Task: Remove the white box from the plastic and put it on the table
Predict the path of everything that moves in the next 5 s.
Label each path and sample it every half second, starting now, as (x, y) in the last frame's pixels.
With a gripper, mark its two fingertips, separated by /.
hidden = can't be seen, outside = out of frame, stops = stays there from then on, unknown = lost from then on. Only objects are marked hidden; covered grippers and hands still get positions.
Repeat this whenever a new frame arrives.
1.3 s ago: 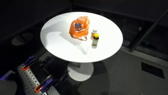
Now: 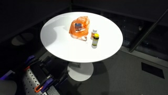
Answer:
gripper: outside (72, 1)/outside (79, 8)/(72, 5) (79, 9)/(72, 6) (84, 17)/(77, 13) (86, 26)/(80, 22) (85, 27)/(79, 24) (84, 29)/(78, 26) (83, 31)/(77, 28) (82, 32)/(77, 29) (82, 31)/(79, 30)

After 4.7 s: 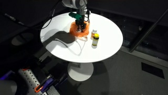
white box: (81, 30) (82, 27) (82, 23) (82, 23) (82, 27) (83, 34) (86, 40) (86, 44) stops
gripper: (82, 32)/(78, 30) (82, 29)/(79, 28) (82, 24)/(79, 22) (84, 23)/(81, 22) (83, 28)/(80, 26) (84, 36)/(81, 34) (85, 42)/(83, 39) (86, 45)/(83, 40) (84, 36)/(78, 31) (80, 25)/(73, 22) (77, 13)/(69, 11)

